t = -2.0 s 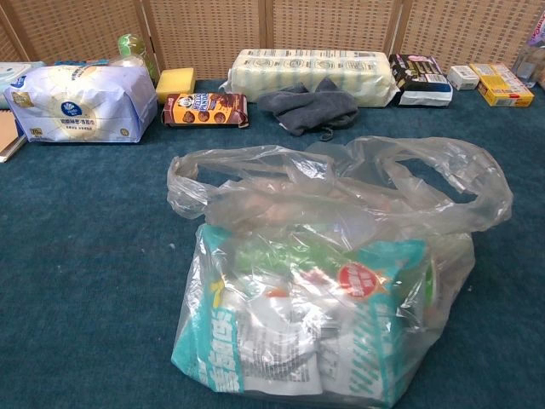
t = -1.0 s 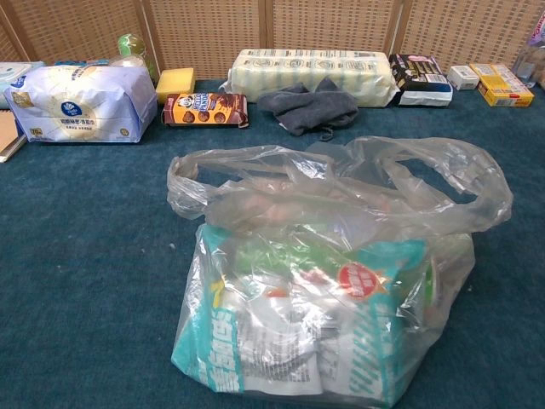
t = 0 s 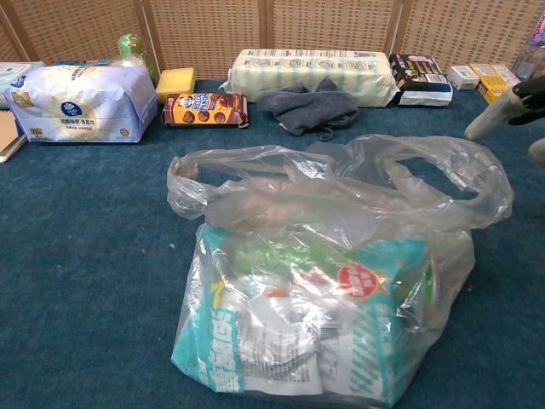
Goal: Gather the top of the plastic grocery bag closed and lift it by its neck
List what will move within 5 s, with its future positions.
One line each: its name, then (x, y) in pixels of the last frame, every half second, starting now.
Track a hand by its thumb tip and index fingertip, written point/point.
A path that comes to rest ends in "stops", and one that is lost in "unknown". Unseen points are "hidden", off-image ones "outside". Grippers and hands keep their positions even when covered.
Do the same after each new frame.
clear plastic grocery bag with groceries: (330, 266) (330, 266) (330, 264) (329, 264) (324, 252) (322, 230) (324, 220) (329, 224) (330, 227) (329, 227) (325, 222)
right robot hand: (531, 152)/(469, 135) (496, 167)/(440, 151) (471, 168)/(428, 156) (434, 168)/(399, 174) (417, 0)/(361, 63) outside outside outside (416, 0)/(365, 14) (409, 0)/(359, 30) outside

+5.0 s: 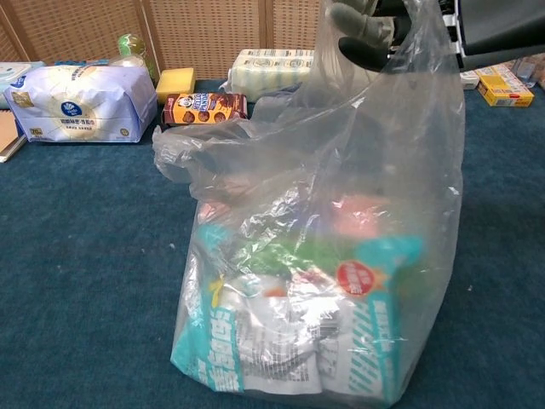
clear plastic grocery bag with groceries: (325, 222) (326, 222) (328, 223) (331, 221) (324, 220) (323, 221) (324, 222) (324, 221) (323, 214) (326, 191) (325, 189)

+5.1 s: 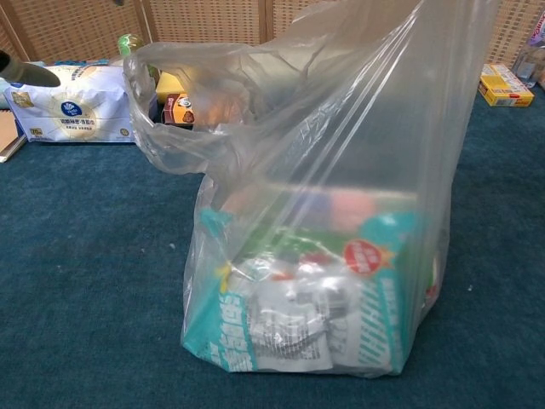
clear plastic grocery bag with groceries: (324, 189) (324, 189) (327, 186) (327, 183) (330, 184) (337, 185) (338, 187) (336, 188) stops
left robot hand: (58, 82)/(119, 3) (148, 107)/(214, 28) (185, 56)/(231, 14) outside outside outside outside outside outside outside outside

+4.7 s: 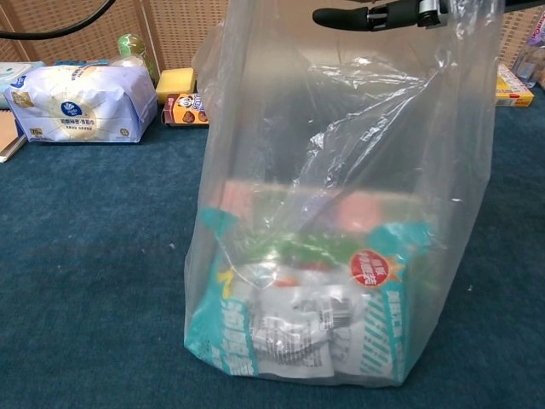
clear plastic grocery bag with groceries: (334, 189) (332, 190) (330, 190) (326, 190) (322, 190) (321, 190) (320, 191) (319, 191) stops

